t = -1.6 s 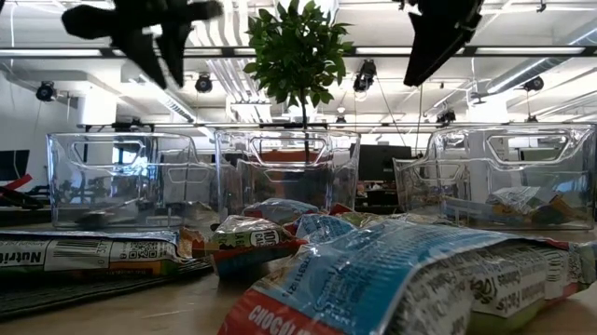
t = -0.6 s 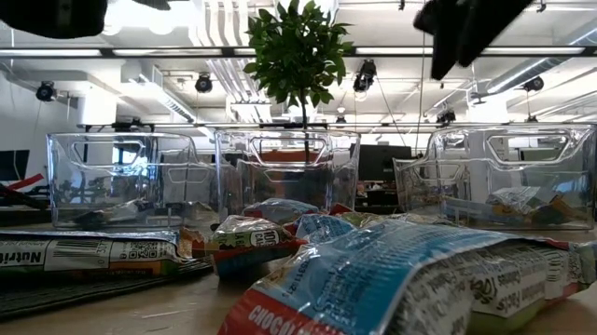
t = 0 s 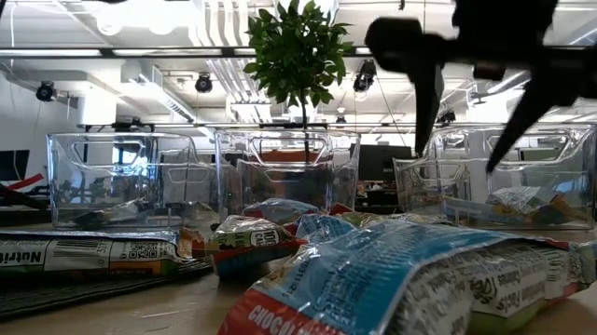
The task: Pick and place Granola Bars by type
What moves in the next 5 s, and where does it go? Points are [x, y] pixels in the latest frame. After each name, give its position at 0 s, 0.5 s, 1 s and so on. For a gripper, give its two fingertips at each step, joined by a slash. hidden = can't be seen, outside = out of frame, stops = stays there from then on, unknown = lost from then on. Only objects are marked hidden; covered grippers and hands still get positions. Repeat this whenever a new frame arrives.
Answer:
dark blue granola bar: [420, 223] [420, 223] [420, 223] [418, 146] [398, 33] hidden hidden hidden hidden hidden hidden
robot's right gripper: [483, 174]/[420, 156] [474, 234]/[414, 216] [446, 252]/[393, 238] [456, 229]/[436, 225] outside outside outside outside outside outside outside

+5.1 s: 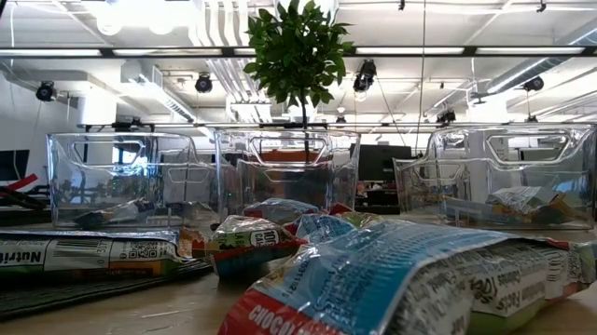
dark blue granola bar: hidden hidden hidden hidden hidden hidden hidden [271, 4] [186, 81] [163, 132] [159, 173]
robot's left gripper: outside outside outside outside outside outside outside outside [175, 75]/[180, 74] [149, 118]/[155, 117] [151, 120]/[169, 116]

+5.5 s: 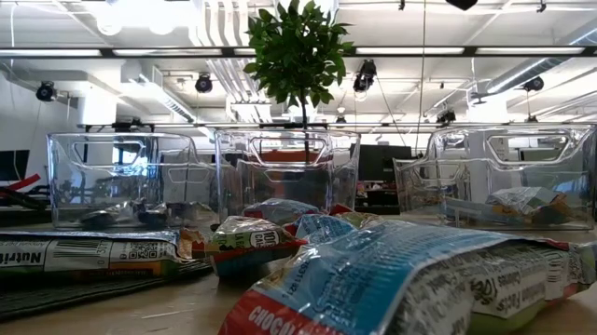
green and orange granola bar: [91, 255] [91, 255] [91, 255] [91, 255] [91, 255] [91, 255] [93, 243] [101, 183] [110, 123] [146, 68] [293, 38]
robot's left gripper: outside outside outside outside outside outside outside outside outside [152, 68]/[164, 44] outside
robot's right gripper: outside outside outside outside outside outside/[392, 17] outside/[393, 24] outside/[389, 25] outside outside outside

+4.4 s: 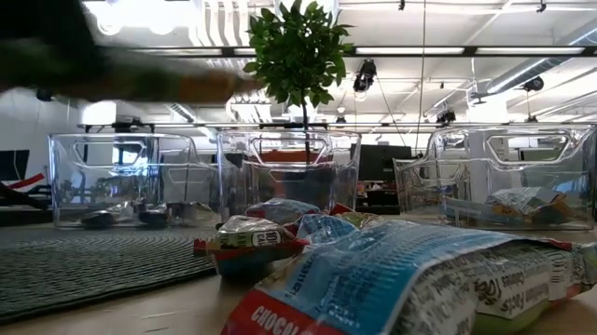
green and orange granola bar: [117, 74] [264, 44] [410, 13] [449, 112] [459, 199] [476, 206] stops
robot's left gripper: [98, 100]/[102, 74] outside [413, 16]/outside [448, 105]/[457, 91] [436, 108]/[456, 87] [447, 37]/outside outside outside outside outside outside
robot's right gripper: outside outside outside outside outside outside outside outside/[469, 32] [513, 17]/[454, 50] outside/[512, 115] outside/[455, 201]

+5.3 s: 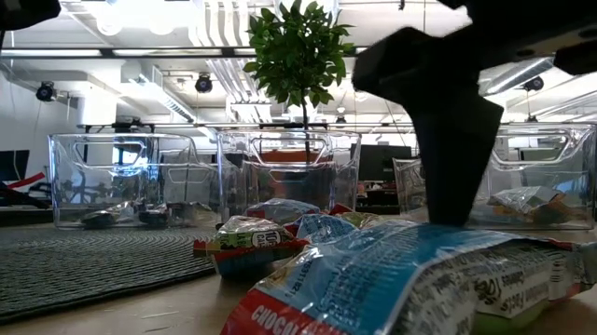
blue and red chocolate chip bar: [413, 281] [407, 282] [345, 144] [271, 20] [278, 194] [271, 211] stops
green, blue and red granola bar: [381, 236] [381, 236] [381, 236] [381, 236] [381, 236] [381, 236] [382, 237] [383, 237] [388, 238] [345, 71] [314, 173]
robot's right gripper: outside/[447, 245] outside/[458, 277] [495, 83]/[459, 98] [266, 29]/[278, 40] [282, 160]/[299, 164] [302, 31]/[312, 51] [372, 132]/[420, 146] [322, 204]/[373, 210] [340, 257]/[387, 254] [332, 142]/[346, 146] [292, 60]/[308, 68]

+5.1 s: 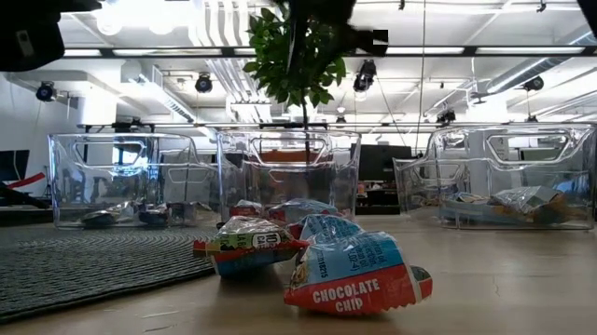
blue and red chocolate chip bar: [354, 267] [354, 267] [354, 267] [356, 261] [365, 258] [334, 130] [309, 94] [297, 199] [298, 208] stops
green, blue and red granola bar: [251, 246] [251, 246] [251, 246] [256, 248] [264, 249] [276, 249] [282, 249] [282, 249] [282, 249] [295, 247] [289, 84]
robot's right gripper: [289, 72]/[308, 81] [282, 29]/[315, 54] [281, 175]/[363, 200] [272, 215]/[339, 226] [295, 244]/[357, 249] [298, 156]/[307, 158] [295, 74]/[306, 78] [272, 47]/[303, 63] [211, 157]/[278, 179] [251, 259]/[306, 258] [273, 95]/[284, 98]

